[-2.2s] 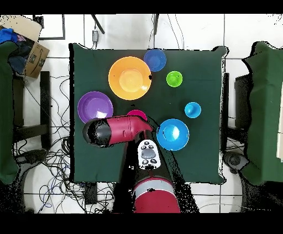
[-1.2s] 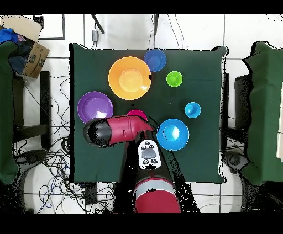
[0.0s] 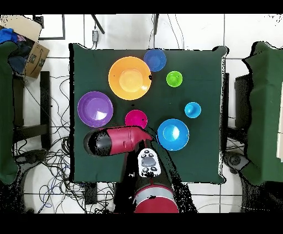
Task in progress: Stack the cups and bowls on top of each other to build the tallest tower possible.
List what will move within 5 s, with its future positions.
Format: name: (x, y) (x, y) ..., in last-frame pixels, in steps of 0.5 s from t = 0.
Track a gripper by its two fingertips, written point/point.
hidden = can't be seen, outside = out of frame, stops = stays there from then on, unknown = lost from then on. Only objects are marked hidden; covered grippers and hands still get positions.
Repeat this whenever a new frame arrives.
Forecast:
gripper: (112, 134)/(112, 134) (112, 133)/(112, 133) (111, 134)/(117, 135) (112, 134)/(121, 136) (112, 133)/(121, 136) (115, 130)/(124, 132) (114, 127)/(122, 130) (114, 131)/(123, 133) (120, 128)/(129, 131) (129, 116)/(138, 120) (141, 112)/(149, 116)

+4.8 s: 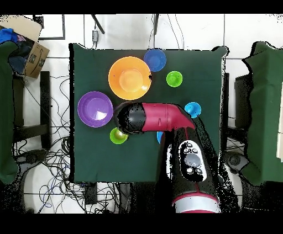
pink bowl: hidden (136, 121) (136, 121) (136, 121) (136, 121) (136, 121) (137, 124) (138, 127) (141, 125) (138, 123) (136, 124)
gripper: (137, 112)/(145, 116) (144, 115)/(152, 119) (136, 121)/(144, 123) (131, 124)/(139, 125) (133, 124)/(141, 126) (133, 125)/(141, 126) (134, 128)/(142, 129) (135, 129)/(143, 129) (138, 127)/(145, 128) (136, 123)/(144, 124) (136, 119)/(144, 119)

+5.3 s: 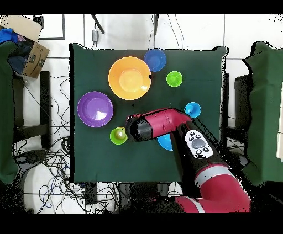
pink bowl: (137, 125) (137, 125) (137, 125) (137, 125) (137, 125) (137, 125) (137, 124) (136, 123) (135, 122) (136, 122) (140, 119)
gripper: (137, 117)/(145, 117) (138, 116)/(146, 116) (138, 117)/(146, 118) (139, 121)/(148, 121) (141, 123)/(149, 123) (139, 124)/(147, 124) (140, 123)/(147, 123) (142, 121)/(145, 121) (142, 121)/(145, 121) (143, 120)/(146, 119) (149, 117)/(150, 117)

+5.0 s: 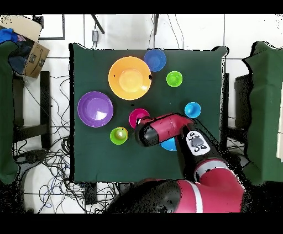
pink bowl: (140, 119) (146, 115) (151, 113) (149, 111) (146, 109) (145, 107) (141, 107) (133, 108) (129, 111) (126, 115) (122, 118)
gripper: (150, 117)/(151, 117) (157, 113)/(157, 113) (160, 112)/(160, 112) (156, 111)/(156, 111) (154, 109)/(154, 109) (154, 107)/(154, 107) (150, 107)/(150, 107) (142, 109)/(142, 109) (139, 113)/(139, 113) (135, 116)/(135, 116) (133, 118)/(133, 118)

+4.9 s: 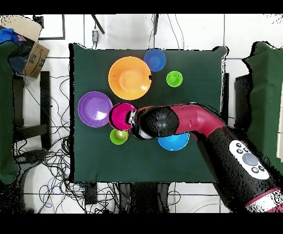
pink bowl: (123, 117) (119, 121) (114, 126) (109, 127) (110, 128) (114, 129) (116, 130) (117, 131) stops
gripper: (134, 117)/(134, 117) (130, 121)/(130, 121) (124, 126)/(124, 126) (120, 128)/(120, 128) (121, 128)/(121, 128) (125, 128)/(125, 128) (127, 129)/(127, 129) (127, 130)/(127, 130) stops

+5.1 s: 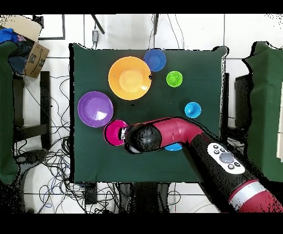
pink bowl: (117, 133) (115, 138) (114, 141) (113, 140) (114, 141) (115, 141) (117, 139) (116, 139) (116, 138) (115, 137) (115, 136)
gripper: (127, 132)/(127, 132) (125, 137)/(125, 137) (123, 140)/(123, 140) (123, 139)/(123, 139) (123, 140)/(123, 140) (125, 140)/(125, 140) (126, 138)/(126, 138) (126, 138)/(126, 138) (126, 137)/(126, 137) (125, 135)/(125, 135) (124, 133)/(124, 133)

